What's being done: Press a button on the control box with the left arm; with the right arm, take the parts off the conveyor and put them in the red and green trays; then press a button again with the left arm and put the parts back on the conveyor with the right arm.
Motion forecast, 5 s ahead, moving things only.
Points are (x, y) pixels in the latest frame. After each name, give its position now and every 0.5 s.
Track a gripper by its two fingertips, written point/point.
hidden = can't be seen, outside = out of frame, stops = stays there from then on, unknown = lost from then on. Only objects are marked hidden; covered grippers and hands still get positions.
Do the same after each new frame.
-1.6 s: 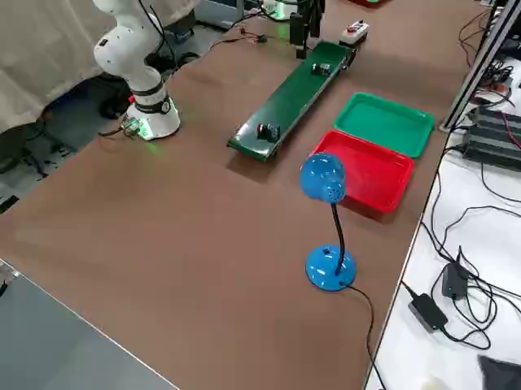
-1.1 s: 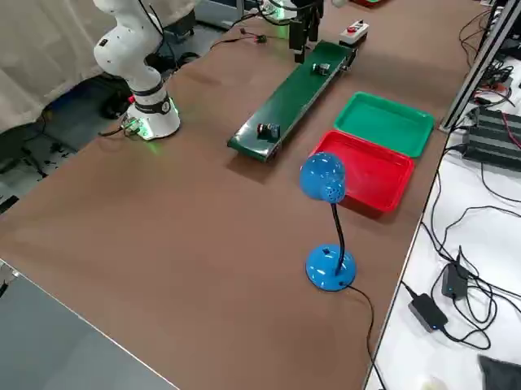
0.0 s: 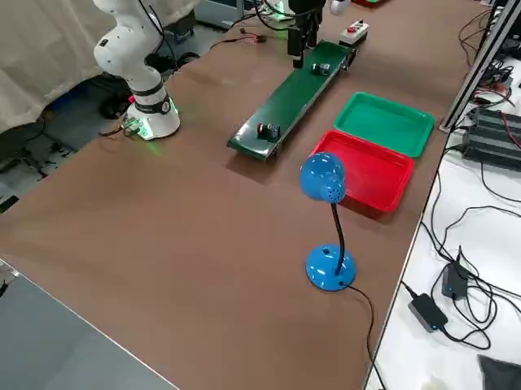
robot's left gripper: outside (365, 1)/(365, 1) (358, 16)/(358, 16) (356, 21)/(357, 21) (355, 23)/(355, 23) (355, 25)/(355, 25) (355, 26)/(355, 26) (357, 24)/(358, 24) outside outside outside
robot's right gripper: (300, 67)/(312, 48) (293, 59)/(306, 39) stops

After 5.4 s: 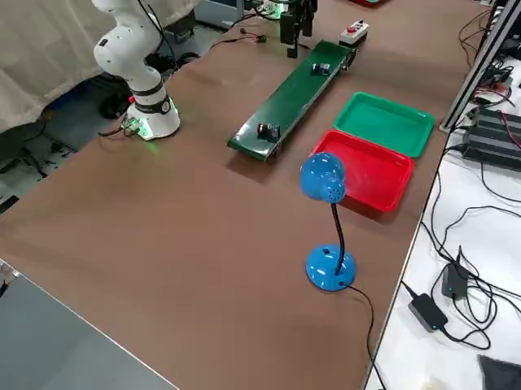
black push-button part with red cap: (269, 131) (269, 131) (269, 131) (269, 131) (269, 131) (269, 131) (269, 131) (269, 130) (274, 126) (283, 119) (301, 134)
robot's right gripper: (294, 57)/(307, 37) (296, 55)/(309, 36) (304, 84)/(311, 65) (287, 123)/(295, 106) (273, 135)/(281, 118) (274, 133)/(282, 116) (272, 135)/(279, 119) (272, 136)/(278, 122) (273, 135)/(277, 126) (284, 127)/(286, 121) (330, 126)/(332, 120)

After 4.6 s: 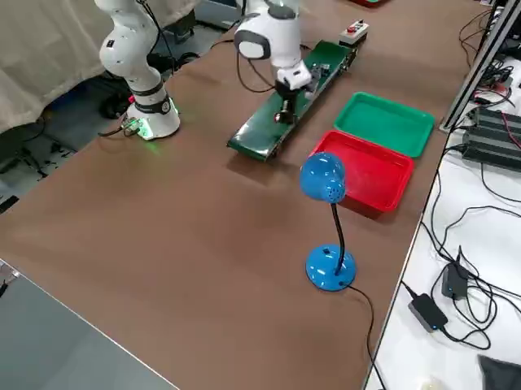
black push-button part with red cap: (285, 118) (304, 138) (324, 157) (339, 173) stops
robot's right gripper: (291, 123)/(293, 117) (338, 132)/(340, 126) (348, 168)/(351, 162) (341, 179)/(344, 172) (342, 178)/(347, 166) (351, 146)/(356, 128) (346, 86)/(350, 70) (332, 66)/(336, 52) (323, 72)/(329, 60) (321, 74)/(326, 63) (321, 75)/(324, 69)

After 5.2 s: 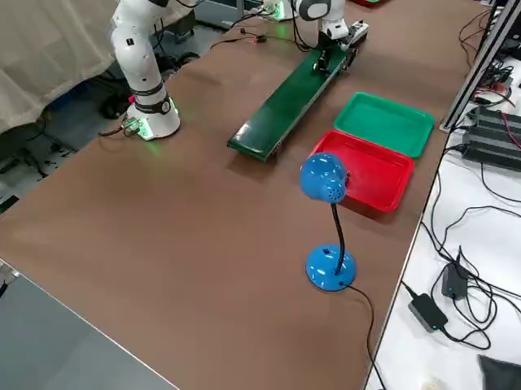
black push-button part with green cap: (322, 67) (339, 79) (356, 90) (361, 102) (363, 114) (364, 123) (362, 128) stops
robot's right gripper: (323, 74)/(326, 69) (328, 74)/(331, 69) (357, 93)/(362, 88) (367, 113)/(371, 106) (370, 123)/(374, 116) (366, 130)/(369, 123) (364, 132)/(370, 121) (368, 130)/(375, 116) (380, 104)/(393, 88) (343, 75)/(361, 58) (300, 45)/(321, 24)

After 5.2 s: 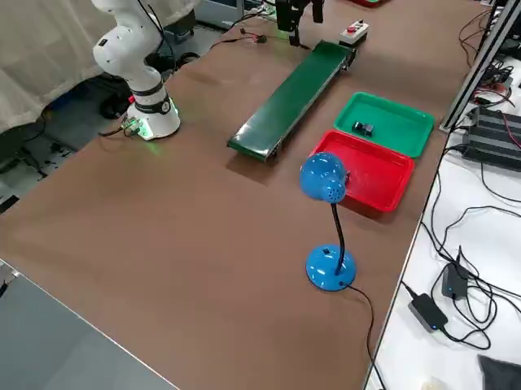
robot's left gripper: outside outside outside outside outside (369, 6)/(369, 6) (363, 16)/(363, 16) (360, 20)/(360, 20) (360, 22)/(360, 22) (360, 24)/(360, 24) (368, 10)/(368, 9)
robot's right gripper: (297, 45)/(318, 24) (295, 48)/(317, 27) (293, 50)/(314, 32) stops

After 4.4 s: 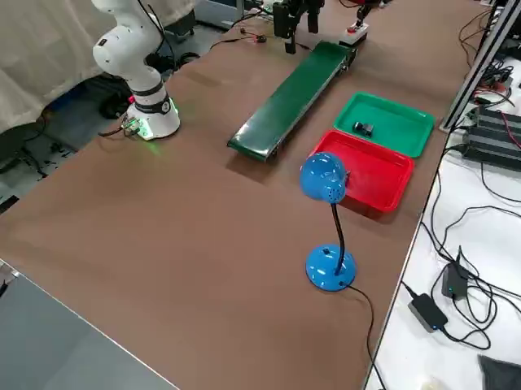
robot's left gripper: (360, 24)/(360, 24) (363, 16)/(364, 16) outside outside outside stops
robot's right gripper: (293, 53)/(313, 34) (293, 53)/(313, 34) (293, 53)/(313, 34) (300, 50)/(319, 31) (319, 68)/(331, 49) (335, 90)/(344, 71) (343, 126)/(350, 108) (346, 165)/(352, 147) (348, 178)/(354, 161) (344, 183)/(350, 165) (341, 182)/(346, 167)

